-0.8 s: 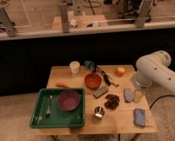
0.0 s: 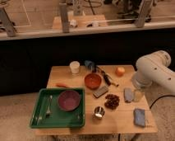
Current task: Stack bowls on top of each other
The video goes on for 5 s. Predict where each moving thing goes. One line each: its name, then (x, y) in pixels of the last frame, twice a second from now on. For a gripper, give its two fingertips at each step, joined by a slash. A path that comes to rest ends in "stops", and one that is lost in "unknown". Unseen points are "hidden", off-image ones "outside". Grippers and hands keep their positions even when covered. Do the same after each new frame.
robot's right gripper: (136, 102)/(131, 82) (136, 102)/(131, 82) (136, 102)/(131, 82) (135, 101)/(130, 82) (123, 101)/(116, 81) (124, 101)/(116, 81) (118, 97)/(111, 78) (106, 95)/(98, 77) (99, 93)/(92, 77) (100, 93)/(93, 78) (97, 93)/(90, 79)

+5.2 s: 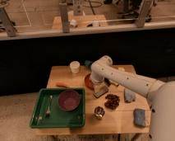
red bowl: (93, 81) (92, 80) (90, 79) (87, 80) (81, 86) (77, 91) (69, 96) (66, 97) (66, 98) (69, 100) (71, 102)
robot's right gripper: (95, 92)/(90, 80) (94, 87)/(92, 84) (93, 87)/(93, 86) (94, 84)/(93, 83) (90, 94)/(89, 93) (88, 98)/(87, 97) (79, 99)/(78, 99) (78, 99)/(76, 99) (81, 102)/(68, 98) (86, 104)/(68, 97) (94, 101)/(77, 90)

